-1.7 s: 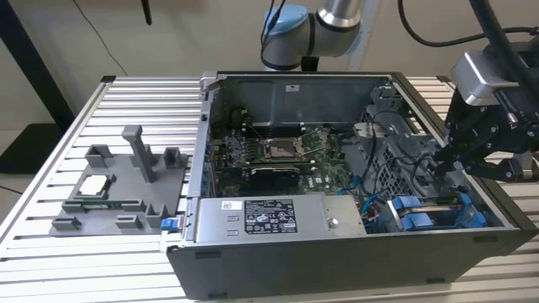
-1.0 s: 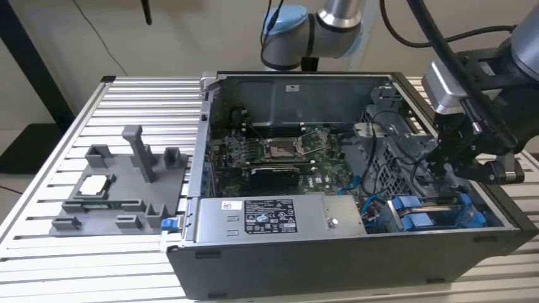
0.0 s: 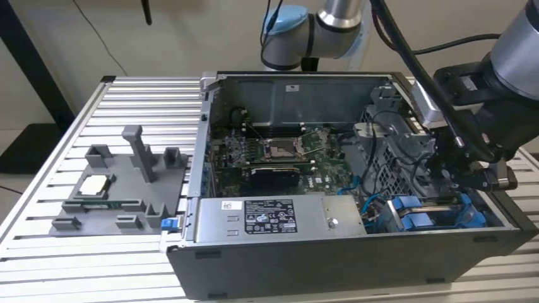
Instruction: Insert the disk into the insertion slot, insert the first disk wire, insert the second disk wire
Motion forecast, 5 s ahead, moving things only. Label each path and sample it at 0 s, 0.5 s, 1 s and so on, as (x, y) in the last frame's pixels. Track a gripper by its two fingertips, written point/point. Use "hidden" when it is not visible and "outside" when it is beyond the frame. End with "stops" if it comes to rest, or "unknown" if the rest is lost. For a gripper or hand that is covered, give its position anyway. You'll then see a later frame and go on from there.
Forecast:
gripper: (433, 165)/(437, 174) (432, 169)/(435, 176) (432, 174)/(434, 178) (431, 180)/(433, 184) (430, 182)/(432, 186) (430, 182)/(432, 186) (429, 184)/(431, 188) (429, 186)/(431, 190) (429, 189)/(431, 193) stops

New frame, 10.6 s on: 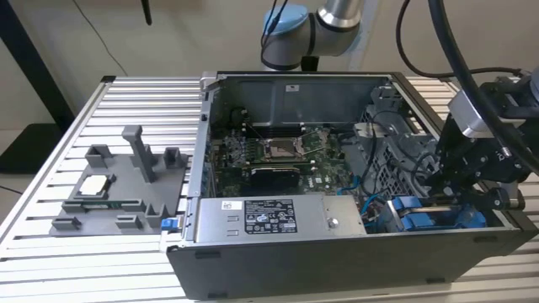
gripper: (432, 183)/(436, 192) (431, 185)/(435, 192) (432, 188)/(433, 192) (432, 188)/(433, 191) (434, 189)/(435, 192) stops

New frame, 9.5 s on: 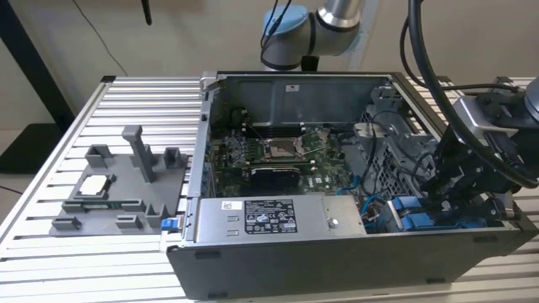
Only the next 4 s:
gripper: (430, 194)/(433, 203) (429, 190)/(435, 207) (429, 189)/(436, 206) (429, 188)/(436, 206) (430, 187)/(436, 205) (429, 184)/(438, 207) (431, 181)/(440, 204) (436, 174)/(446, 197) (444, 163)/(454, 187)

